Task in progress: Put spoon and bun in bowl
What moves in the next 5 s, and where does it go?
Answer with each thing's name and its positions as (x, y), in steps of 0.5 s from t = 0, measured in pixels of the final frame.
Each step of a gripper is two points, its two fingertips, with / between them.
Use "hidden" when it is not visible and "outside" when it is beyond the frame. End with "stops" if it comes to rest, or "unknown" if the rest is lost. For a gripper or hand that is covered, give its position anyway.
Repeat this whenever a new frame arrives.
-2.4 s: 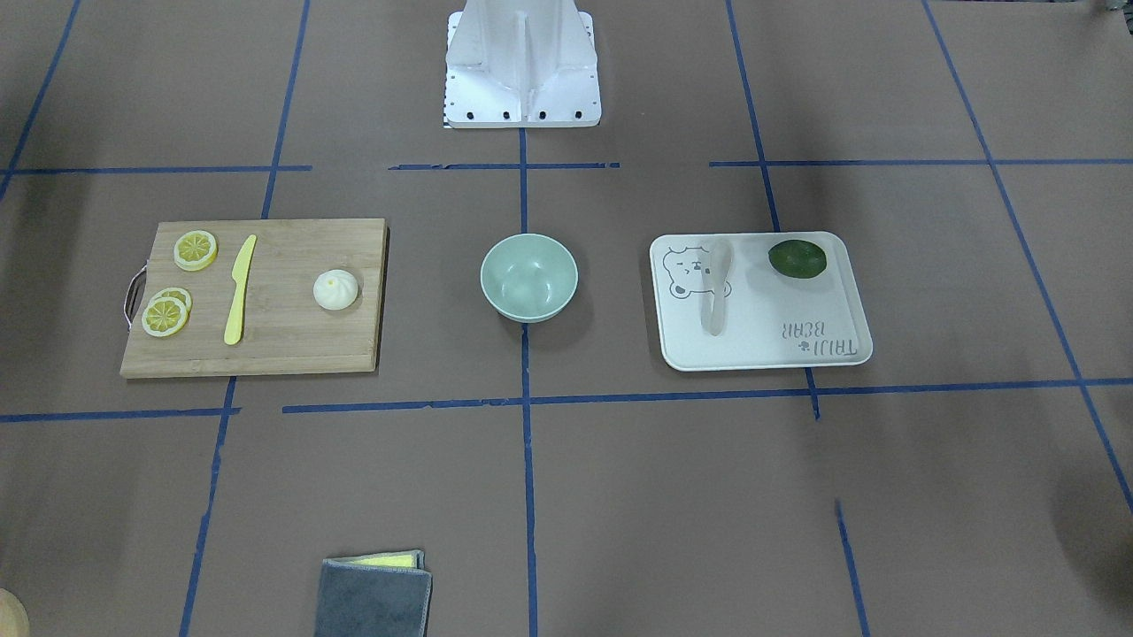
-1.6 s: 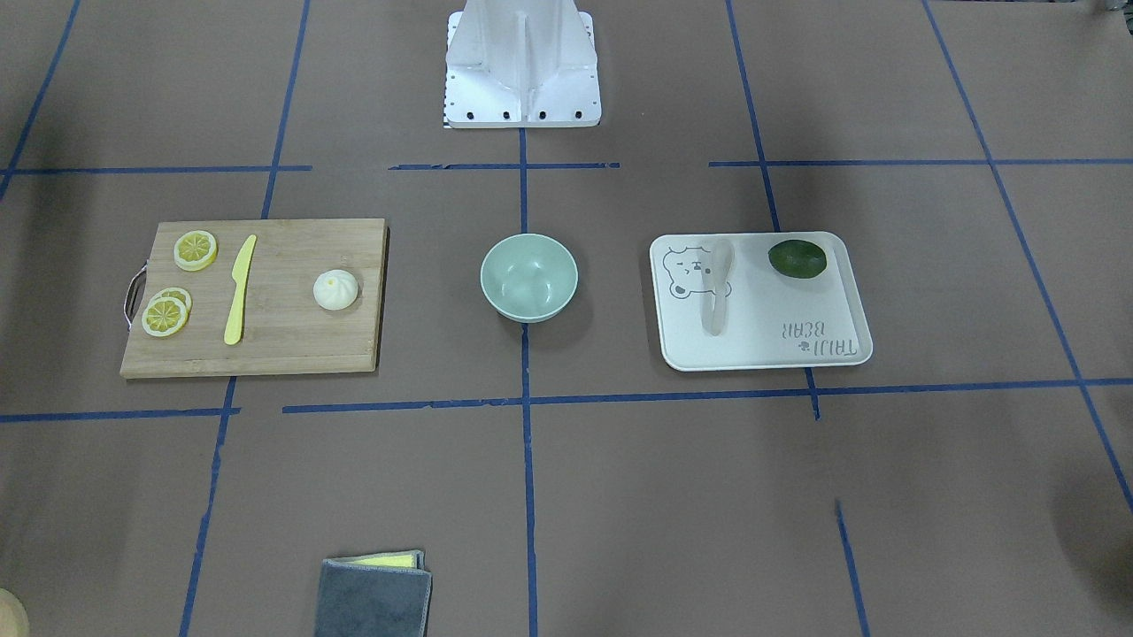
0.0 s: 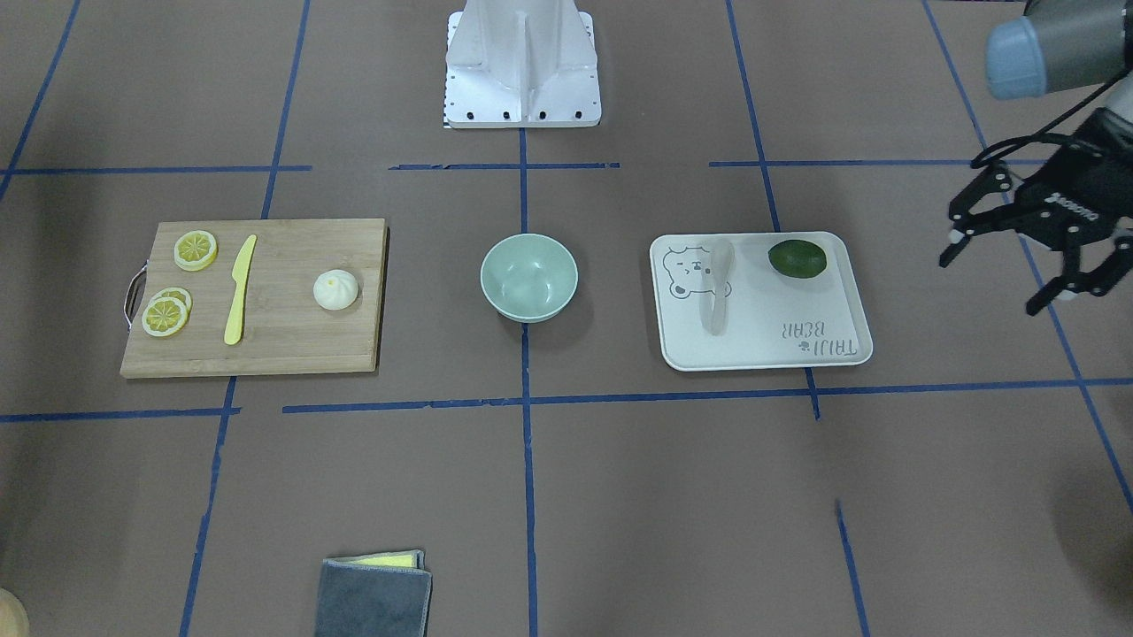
white spoon: (715, 285) (715, 285) (715, 285) (715, 285) (712, 286) (701, 288) (687, 290) (622, 289) (558, 289) (544, 291) (544, 294)
robot's left gripper: (967, 306)/(890, 265) (836, 310)/(770, 289) (756, 304)/(700, 295) (747, 308)/(697, 302) (735, 308)/(701, 304) (720, 307)/(710, 305) (686, 306)/(676, 307) (624, 304)/(615, 308) (563, 298)/(554, 303) (561, 292)/(549, 299) (625, 255)/(566, 262)

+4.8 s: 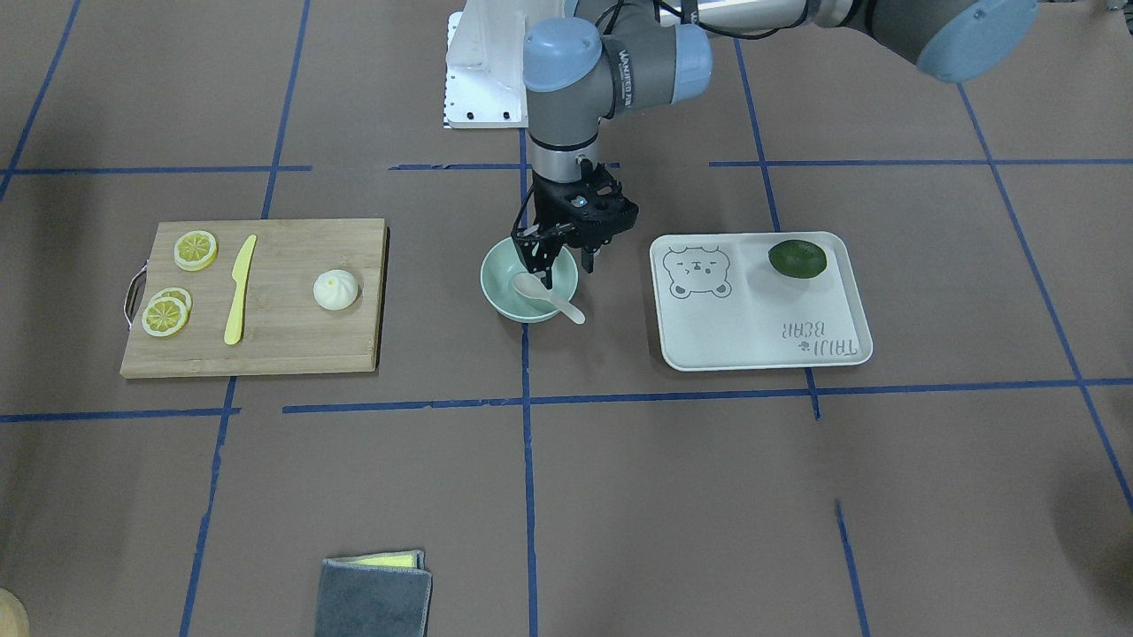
round white bun: (335, 288) (335, 288) (335, 288) (335, 288) (335, 288) (341, 289) (355, 290) (386, 287) (479, 273) (524, 265) (525, 263)
robot's left gripper: (596, 267)/(553, 281) (705, 269)/(636, 262) (969, 316)/(890, 295) outside/(1085, 273) outside/(1126, 255) stops
robot's right gripper: outside outside outside (141, 244)/(62, 260) (291, 250)/(222, 259) (354, 278)/(295, 285) (350, 291)/(318, 295) (382, 289)/(375, 290) (494, 261)/(489, 261) (554, 285)/(524, 285) (537, 273)/(470, 271)

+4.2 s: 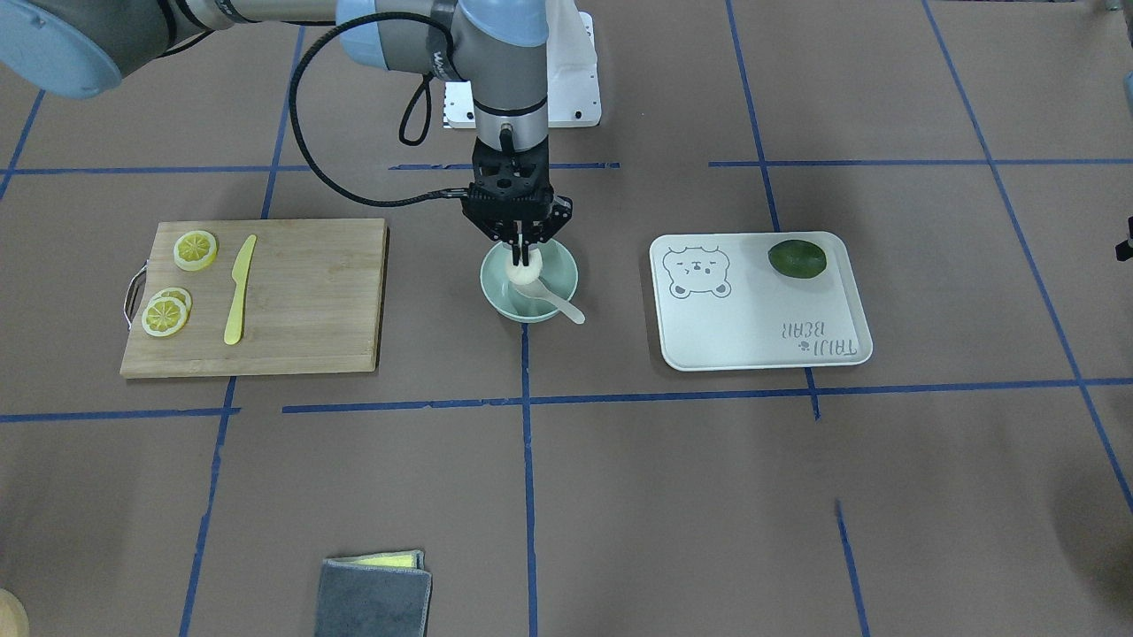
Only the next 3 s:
robot's left gripper: outside/(1125, 253) outside/(1125, 254) outside/(1127, 251) outside outside stops
robot's right gripper: (531, 272)/(526, 272) (558, 281)/(508, 280) (468, 285)/(394, 288) (173, 328)/(82, 347) outside outside outside

